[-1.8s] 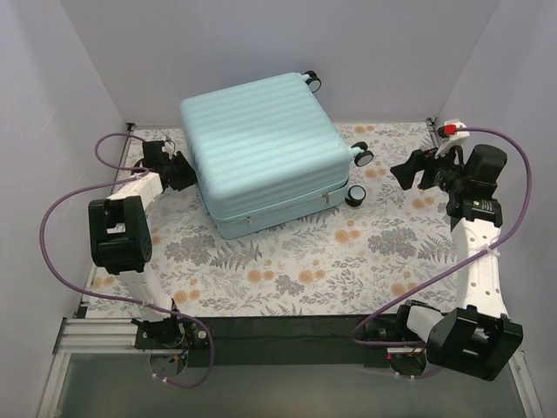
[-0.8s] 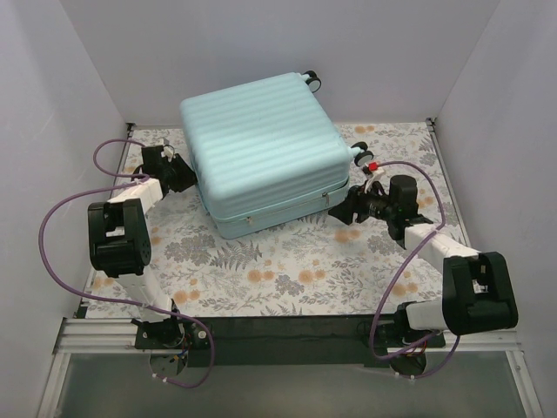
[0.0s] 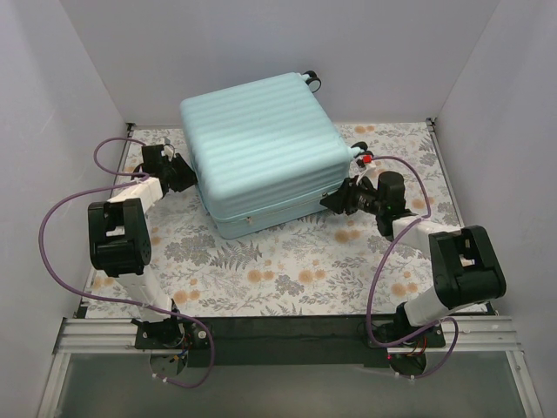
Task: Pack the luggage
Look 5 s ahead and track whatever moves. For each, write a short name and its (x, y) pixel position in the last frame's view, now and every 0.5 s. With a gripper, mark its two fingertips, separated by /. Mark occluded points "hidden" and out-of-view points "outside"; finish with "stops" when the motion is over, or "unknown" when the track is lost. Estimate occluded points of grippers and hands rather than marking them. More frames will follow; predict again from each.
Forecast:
light blue suitcase: (265, 155) (265, 155) (264, 153) (263, 150) (263, 148) (263, 146) (260, 160) (236, 174) (231, 174) stops
robot's left gripper: (196, 183)/(201, 180) (196, 183)/(200, 180) (193, 184)/(197, 182) (194, 178)/(197, 176) (194, 171)/(197, 169) (197, 169)/(200, 167) (198, 154)/(211, 153) (152, 122)/(173, 123) (170, 120)/(187, 148) (270, 217)/(259, 252) (276, 233)/(263, 264)
robot's right gripper: (321, 200)/(326, 198) (323, 199)/(323, 199) (347, 187)/(347, 187) (351, 167)/(351, 167) (340, 145)/(340, 145) (323, 129)/(323, 129) (334, 162)/(334, 162) (297, 204)/(297, 204) stops

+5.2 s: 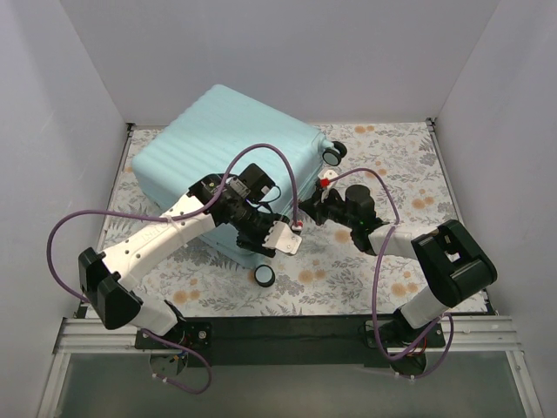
light blue suitcase: (231, 174) (228, 172) (219, 165) (217, 162) (214, 165) (218, 170) (215, 173) (226, 178) (242, 182) (250, 179) (250, 178)
robot's left gripper: (270, 238)/(264, 252) (264, 236)/(256, 252) (262, 223)/(254, 239) (264, 215)/(257, 232) (261, 177)/(265, 213) (120, 140)/(149, 130) (101, 159)/(117, 140) (160, 121)/(169, 116) (202, 104)/(211, 106) (233, 105)/(240, 109) (168, 114)/(183, 107)
robot's right gripper: (300, 203)/(300, 203) (327, 172)/(327, 172) (310, 141)/(310, 141) (287, 130)/(287, 130) (288, 143)/(288, 143) (289, 153)/(289, 153) (289, 161)/(289, 161) (302, 187)/(302, 187) (310, 198)/(310, 198) (307, 160)/(307, 160) (308, 158)/(308, 158)

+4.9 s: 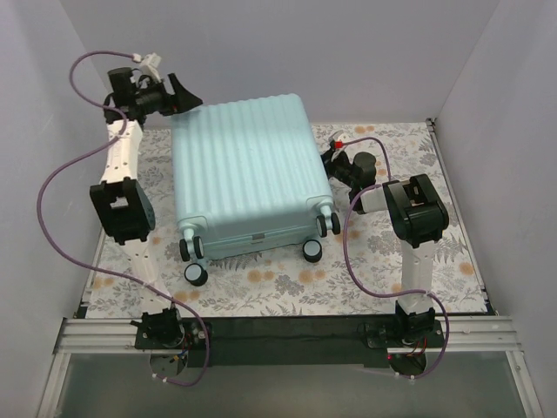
light blue suitcase: (251, 178) (248, 182) (241, 189) (245, 187) (267, 179) (264, 183) (253, 187) (249, 188) (249, 188) (250, 185) (253, 162)
robot's left gripper: (185, 105)/(200, 101) (164, 148)/(175, 135) (184, 144)/(193, 136) (191, 143)/(201, 138) (206, 138)/(216, 134) (184, 139)/(199, 137) (144, 203)/(171, 215) (136, 207)/(161, 220) (150, 218)/(162, 224) (150, 215)/(163, 219) (156, 176)/(167, 180)
robot's right gripper: (308, 158)/(308, 158) (310, 164)/(310, 164) (311, 186)/(311, 186) (317, 183)/(317, 183) (331, 171)/(331, 171) (324, 202)/(324, 202) (319, 206)/(319, 206) (319, 206)/(319, 206) (318, 214)/(318, 214) (326, 206)/(326, 206) (343, 155)/(343, 155)

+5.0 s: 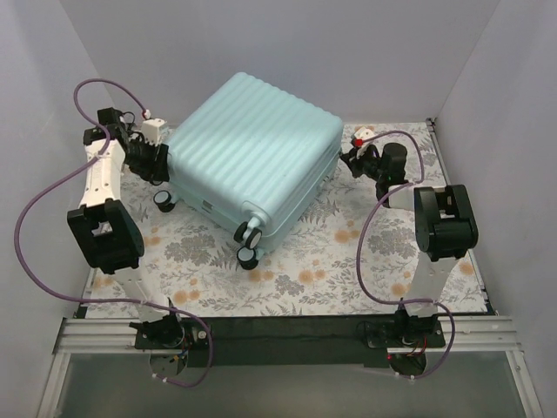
light blue suitcase: (253, 162) (257, 147) (258, 149) (278, 160) (271, 171) (252, 178) (252, 178) (252, 178) (254, 172) (250, 149) (246, 138)
robot's left gripper: (156, 176)/(167, 180) (166, 165)/(176, 169) (170, 164)/(180, 167) (198, 123)/(208, 132) (182, 130)/(202, 140) (173, 155)/(194, 179) (156, 190)/(171, 216) (163, 203)/(170, 223) (173, 216)/(174, 230) (172, 188)/(173, 201) (168, 175)/(170, 188)
robot's right gripper: (343, 155)/(343, 155) (333, 121)/(333, 121) (330, 129)/(330, 129) (355, 176)/(355, 176) (349, 203)/(349, 203) (327, 220)/(327, 220) (327, 221)/(327, 221) (328, 221)/(328, 221) (339, 199)/(339, 199) (331, 159)/(331, 159) (313, 117)/(313, 117)

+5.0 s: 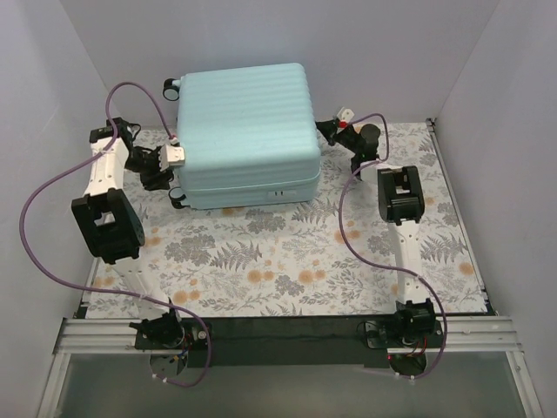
light blue suitcase: (246, 138) (245, 137) (234, 144) (217, 152) (205, 160) (205, 160) (205, 160) (205, 160) (205, 160) (212, 160) (222, 161)
robot's left gripper: (169, 176)/(170, 188) (159, 174)/(173, 188) (130, 182)/(155, 169) (104, 194)/(118, 168) (79, 127)/(93, 101) (87, 151)/(98, 122) (95, 167)/(106, 139) (109, 172)/(118, 147) (113, 166)/(120, 149) (121, 164)/(131, 149) (133, 163)/(144, 149)
robot's right gripper: (316, 122)/(316, 122) (313, 122)/(313, 122) (307, 140)/(307, 140) (288, 163)/(288, 163) (282, 169)/(282, 169) (281, 167)/(281, 167) (281, 167)/(281, 167) (282, 167)/(282, 167) (282, 166)/(282, 166) (286, 176)/(286, 176) (293, 183)/(293, 183)

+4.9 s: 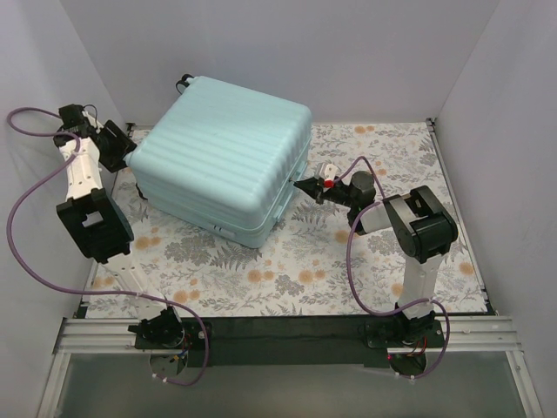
robot's left gripper: (132, 163)/(144, 149) (134, 162)/(146, 140) (135, 164)/(144, 144) (129, 166)/(139, 141) (130, 165)/(138, 141) (131, 162)/(136, 145) (129, 159)/(134, 139) (126, 157)/(131, 135) (128, 161)/(132, 138) (123, 159)/(125, 142) (123, 159)/(125, 145)

